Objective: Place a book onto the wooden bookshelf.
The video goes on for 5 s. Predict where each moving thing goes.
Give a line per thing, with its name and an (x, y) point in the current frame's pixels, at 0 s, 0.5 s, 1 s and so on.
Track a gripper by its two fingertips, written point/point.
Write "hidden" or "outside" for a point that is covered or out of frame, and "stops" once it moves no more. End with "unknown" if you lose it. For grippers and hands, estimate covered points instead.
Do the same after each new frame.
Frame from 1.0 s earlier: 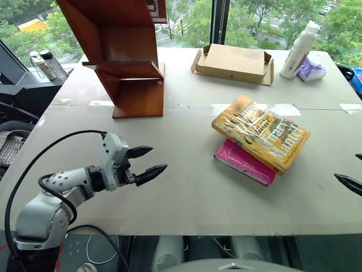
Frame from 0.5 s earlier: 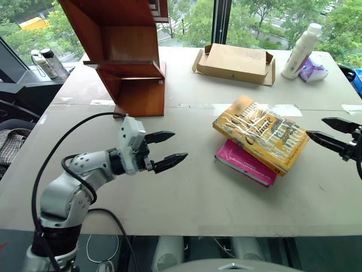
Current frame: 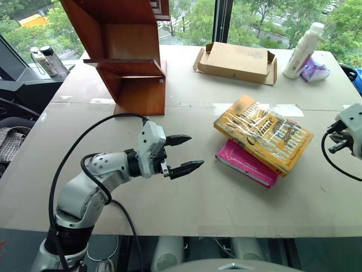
yellow book: (262, 133) (252, 130) (246, 126) (240, 122) (239, 121) (239, 121) (236, 105) (232, 86) (162, 7) (136, 35) (135, 46)
pink book: (257, 142) (255, 142) (250, 140) (246, 138) stops
left gripper: (192, 138)/(204, 162) (192, 137)/(205, 160) (193, 135)/(198, 150) (194, 132)/(190, 140) (208, 121)/(203, 129) (227, 112)/(221, 124) (221, 94)/(215, 103) (210, 73)/(206, 79) (157, 0)/(155, 7) (141, 27)/(140, 41) (163, 41)/(165, 64)
right gripper: (328, 136)/(333, 126) (272, 151)/(275, 142) (275, 153)/(280, 144) (278, 156)/(284, 146) (286, 159)/(302, 137) (299, 163)/(322, 131) (306, 152)/(330, 120) (314, 137)/(339, 105) (316, 111)/(334, 83) (301, 116)/(317, 87) (305, 114)/(321, 83)

